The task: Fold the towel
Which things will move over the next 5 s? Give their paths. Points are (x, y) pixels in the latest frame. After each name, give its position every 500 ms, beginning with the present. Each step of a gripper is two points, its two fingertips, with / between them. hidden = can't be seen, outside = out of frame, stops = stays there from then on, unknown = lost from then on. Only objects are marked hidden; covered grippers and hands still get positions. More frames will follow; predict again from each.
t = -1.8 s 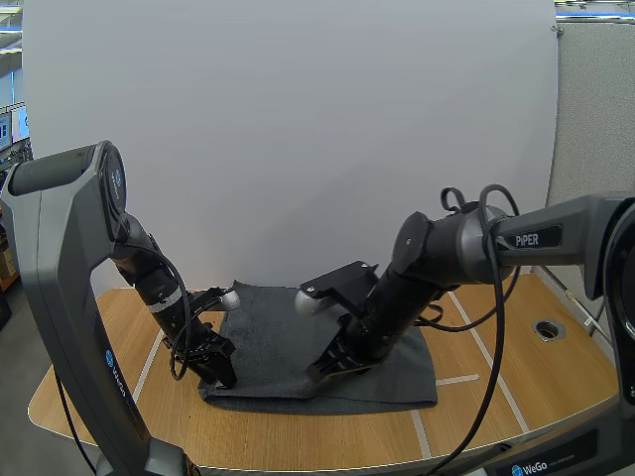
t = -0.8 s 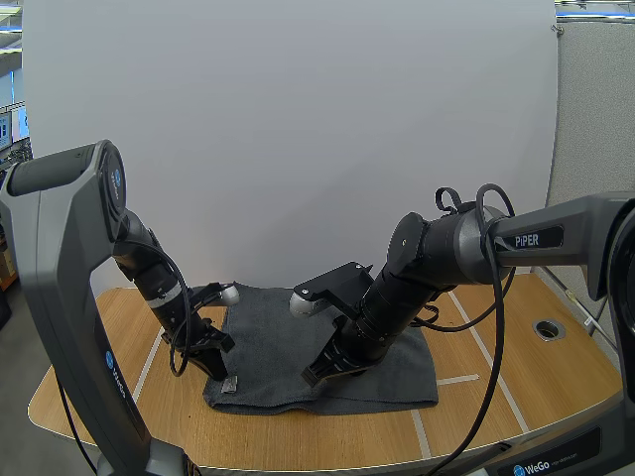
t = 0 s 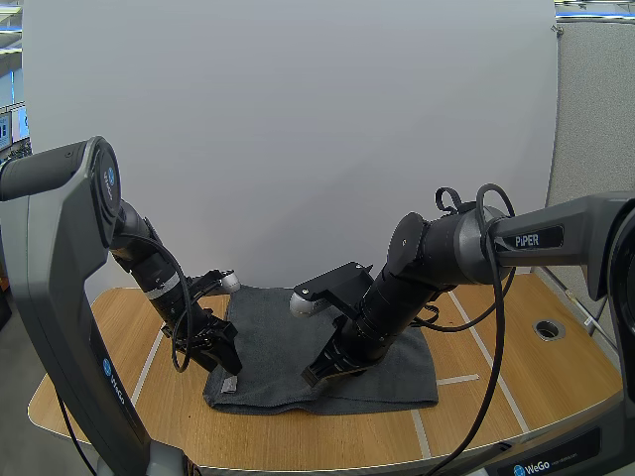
left gripper: (211, 371)/(237, 373) (211, 380)/(238, 383) (211, 390)/(239, 393) (214, 396)/(236, 398) (220, 398)/(226, 394) (210, 393)/(216, 389) (201, 391)/(207, 387) (196, 388)/(202, 385) (186, 383)/(206, 387) (176, 381)/(206, 392) (174, 382)/(204, 394)

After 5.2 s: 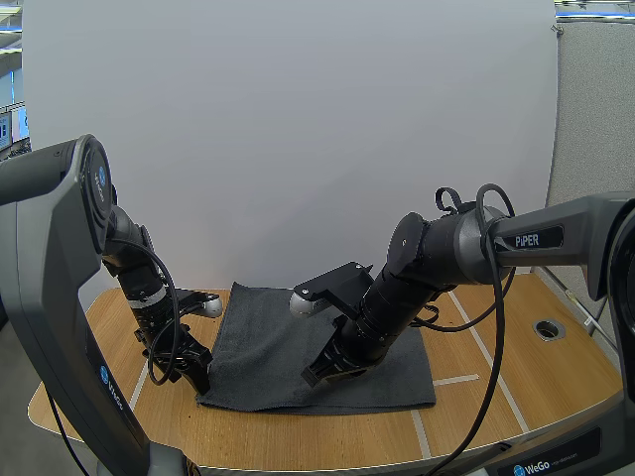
left gripper: (174, 382)/(204, 394) (174, 382)/(204, 394) (174, 377)/(205, 389) (175, 360)/(207, 371) (172, 333)/(205, 346) (173, 319)/(206, 333) (174, 307)/(207, 322) (182, 302)/(212, 317) (199, 307)/(225, 320) (225, 313)/(244, 323) (232, 321)/(249, 330)
right gripper: (306, 378)/(313, 385) (306, 378)/(313, 385) (306, 378)/(313, 385) (306, 378)/(313, 385) (306, 378)/(313, 385) (302, 361)/(316, 368) (299, 343)/(320, 349) (304, 335)/(329, 339) (321, 342)/(349, 342) (345, 351)/(373, 361) (350, 375)/(378, 386)

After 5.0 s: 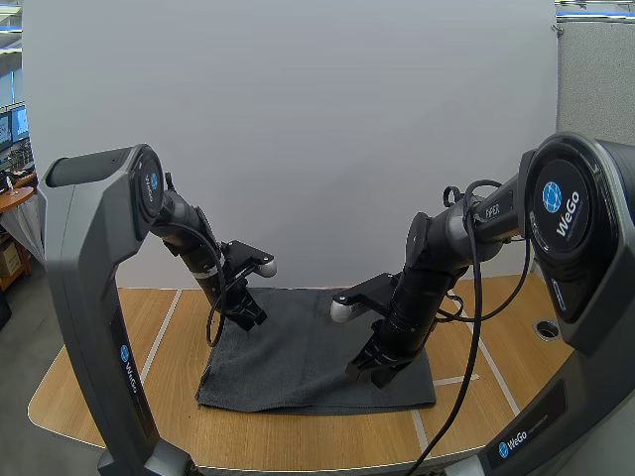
dark gray towel: (317, 350) (317, 350) (317, 350) (319, 354) (321, 356) (320, 356) (319, 356) (319, 357) (316, 358) (311, 360) (306, 361)
left gripper: (232, 321)/(249, 330) (234, 330)/(249, 338) (234, 330)/(249, 338) (233, 330)/(248, 338) (233, 330)/(248, 338) (230, 330)/(244, 339) (217, 331)/(232, 341) (210, 338)/(225, 347) (207, 333)/(223, 339) (200, 318)/(218, 321) (194, 304)/(214, 304)
right gripper: (350, 375)/(378, 386) (349, 381)/(375, 394) (352, 397)/(378, 407) (358, 405)/(382, 414) (362, 411)/(386, 419) (355, 373)/(379, 376) (349, 346)/(373, 345) (348, 345)/(373, 344) (354, 327)/(381, 327) (365, 296)/(394, 300) (375, 266)/(407, 274)

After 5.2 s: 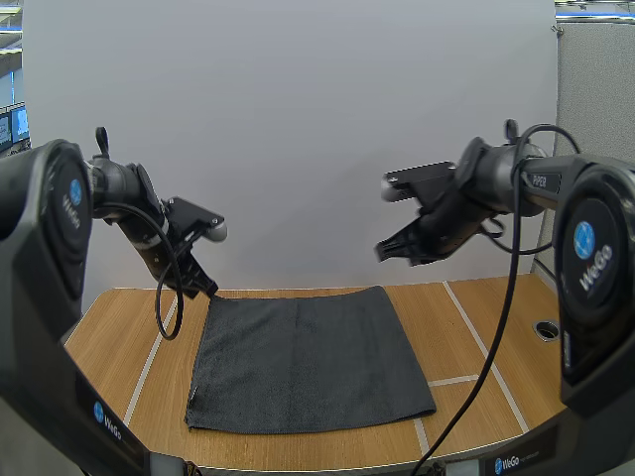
left gripper: (192, 298)/(212, 297) (190, 270)/(213, 270) (189, 261)/(213, 263) stops
right gripper: (379, 254)/(412, 263) (388, 255)/(414, 278) (388, 249)/(415, 269) (367, 258)/(393, 271) (371, 262)/(391, 275) (394, 253)/(403, 272) (388, 248)/(390, 268) (368, 267)/(370, 285) (366, 275)/(369, 292) (367, 279)/(375, 295) (367, 278)/(383, 293)

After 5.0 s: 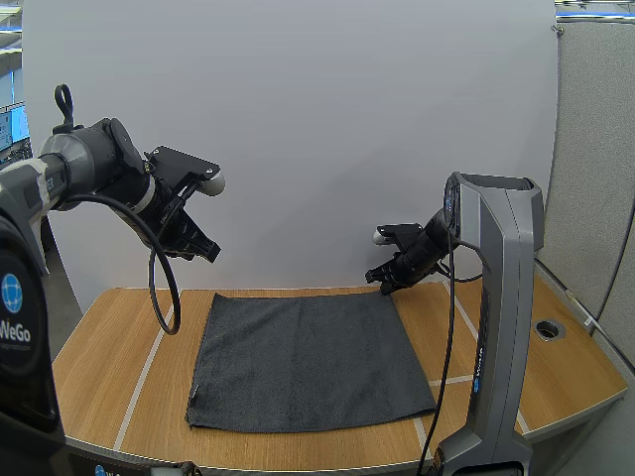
dark gray towel: (307, 362) (304, 359) (297, 357) (276, 362) (266, 360) (262, 362) (259, 364) stops
left gripper: (189, 260)/(213, 262) (186, 261)/(214, 255) (166, 246)/(201, 234) (95, 177)/(144, 167) (85, 156)/(137, 147) (85, 158)/(138, 149) (86, 158)/(139, 150) (89, 164)/(141, 155) (85, 168)/(138, 162) (78, 172)/(131, 172) (76, 199)/(131, 206)
right gripper: (367, 278)/(383, 293) (334, 248)/(346, 266) (294, 227)/(304, 246) (236, 238)/(248, 257) (215, 252)/(231, 263) (202, 265)/(220, 276) (200, 281)/(218, 290) (203, 290)/(221, 297) (196, 271)/(208, 283) (191, 251)/(198, 270) (222, 284)/(239, 301)

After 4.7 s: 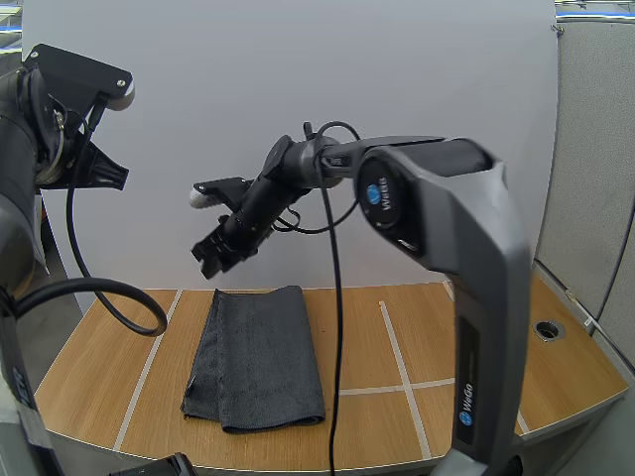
left gripper: (71, 177)/(125, 181) (79, 214)/(135, 223) (115, 289)/(170, 299) (143, 333)/(183, 344) (161, 369)/(193, 379) (189, 402)/(219, 412) (210, 418)/(238, 426) (212, 421)/(239, 427) (214, 423)/(239, 427) (209, 411)/(226, 411) (204, 398)/(212, 394)
right gripper: (195, 253)/(206, 276) (240, 305)/(260, 318) (278, 355)/(297, 362) (293, 339)/(303, 347) (310, 335)/(320, 345) stops

